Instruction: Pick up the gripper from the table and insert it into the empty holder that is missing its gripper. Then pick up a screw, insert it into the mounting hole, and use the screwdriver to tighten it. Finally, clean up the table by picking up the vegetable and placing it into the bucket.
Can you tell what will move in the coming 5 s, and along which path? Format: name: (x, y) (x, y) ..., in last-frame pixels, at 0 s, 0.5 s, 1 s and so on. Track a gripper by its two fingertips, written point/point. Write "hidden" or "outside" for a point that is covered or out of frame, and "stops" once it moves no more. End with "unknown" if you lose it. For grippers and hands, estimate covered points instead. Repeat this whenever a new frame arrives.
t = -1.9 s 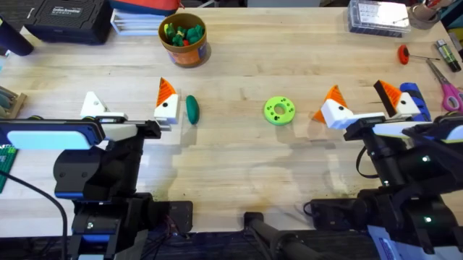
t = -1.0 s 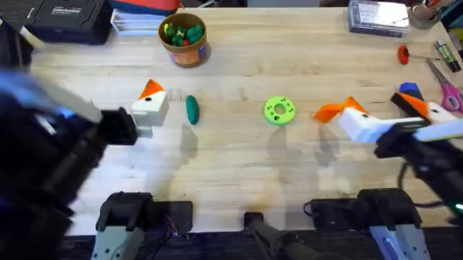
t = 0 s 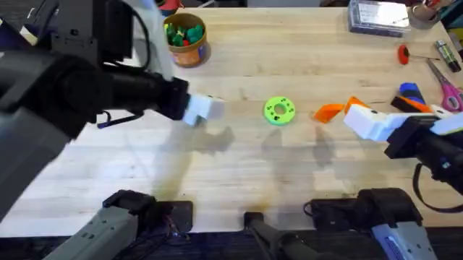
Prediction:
left gripper: (156, 72)/(216, 107) (161, 61)/(230, 103) (166, 49)/(245, 98) (172, 82)/(237, 118) (181, 92)/(241, 128) (192, 100)/(246, 141) (198, 103)/(249, 149) stops
right gripper: (353, 96)/(395, 97) (346, 114)/(387, 116) (339, 133)/(380, 134) (339, 133)/(380, 134) (339, 133)/(380, 134) (339, 133)/(380, 134) (339, 133)/(380, 134) (348, 109)/(389, 109) (343, 96)/(386, 92) (319, 113)/(356, 104) (321, 123)/(340, 105)

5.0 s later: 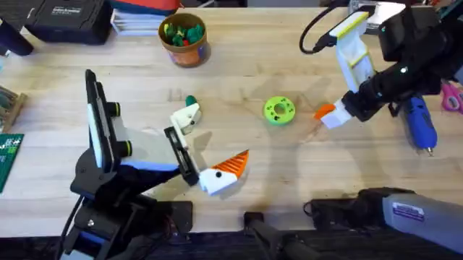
orange gripper finger: (328, 113) (328, 113) (345, 80) (273, 98) (236, 115) (224, 118) (216, 119) (210, 116) (203, 111) (198, 109) (193, 107)
left gripper: (198, 103)/(250, 149) (198, 103)/(250, 149) (198, 103)/(250, 149) (198, 103)/(250, 149) (198, 103)/(250, 149) (198, 103)/(250, 149) (198, 103)/(250, 149) (196, 102)/(248, 146) (190, 100)/(244, 139) (184, 98)/(240, 130) (178, 95)/(235, 124)
right gripper: (321, 123)/(340, 105) (327, 116)/(333, 110) (347, 82)/(350, 78) (278, 96)/(281, 100) (243, 109)/(247, 118) (233, 111)/(238, 121) (224, 110)/(230, 122) (218, 107)/(224, 119) (211, 103)/(216, 115) (204, 101)/(210, 113) (198, 100)/(204, 111)

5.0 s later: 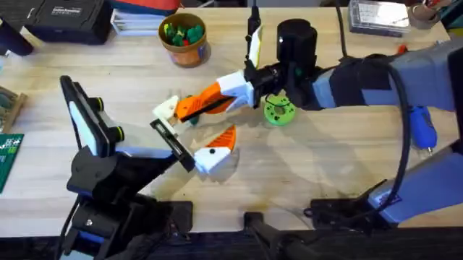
orange gripper finger: (193, 107) (194, 106) (195, 105) (195, 104) (196, 103) (201, 106) (206, 110) (198, 118) (195, 115) (199, 117) (203, 119)
left gripper: (178, 95)/(235, 124) (180, 96)/(237, 127) (181, 96)/(239, 128) (181, 95)/(238, 127) (182, 96)/(239, 129) (188, 98)/(243, 137) (195, 102)/(247, 145) (196, 104)/(247, 148) (192, 102)/(245, 142) (204, 108)/(247, 147) (217, 113)/(249, 152)
right gripper: (198, 100)/(204, 111) (199, 99)/(205, 111) (200, 99)/(206, 110) (198, 99)/(204, 110) (196, 97)/(204, 107) (203, 99)/(209, 110) (210, 102)/(216, 114) (202, 110)/(208, 122) (195, 107)/(202, 119) (193, 104)/(202, 116) (190, 101)/(202, 113)

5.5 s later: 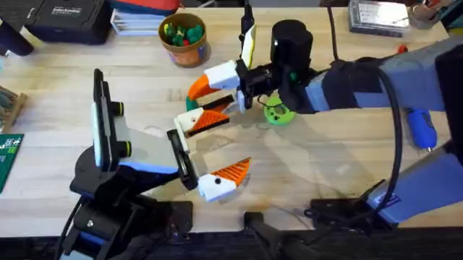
right gripper: (188, 98)/(202, 110) (219, 97)/(235, 103) (250, 97)/(267, 96) (273, 100)/(292, 93) (265, 127)/(283, 113) (265, 129)/(283, 111) (272, 123)/(280, 115) (273, 121)/(279, 116) (271, 106)/(275, 103) (255, 91)/(258, 89) (225, 103)/(229, 101)

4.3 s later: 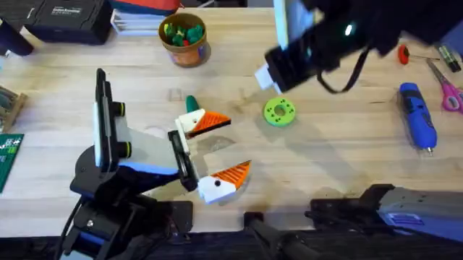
right gripper: (266, 87)/(270, 84) (237, 99)/(241, 96) (208, 111)/(211, 108) (190, 118)/(194, 115) (190, 117)/(194, 114) (190, 118)/(193, 115) (190, 119)/(193, 116) (190, 119)/(193, 117) (190, 120)/(194, 117) (189, 129)/(193, 115) (212, 140)/(223, 114)

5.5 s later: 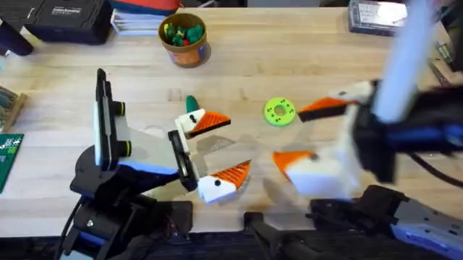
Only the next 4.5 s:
orange gripper finger: (208, 123) (213, 135) (218, 140) stops
small black screw: (192, 118) (200, 134) (202, 140) stops
blue electric screwdriver: hidden (418, 117) (418, 117) (418, 117) (418, 117) (418, 117) (418, 117) (415, 118) (412, 118) (422, 93)
left gripper: (231, 121)/(252, 160) (237, 133)/(243, 145) (239, 138)/(241, 139) stops
right gripper: (273, 153)/(298, 115) (296, 185)/(310, 133) (295, 168)/(316, 124) (314, 97)/(344, 81) (387, 65)/(417, 56) (389, 86)/(422, 79) (392, 103)/(425, 98) (394, 103)/(424, 102) (397, 103)/(422, 105) (413, 78)/(435, 83)

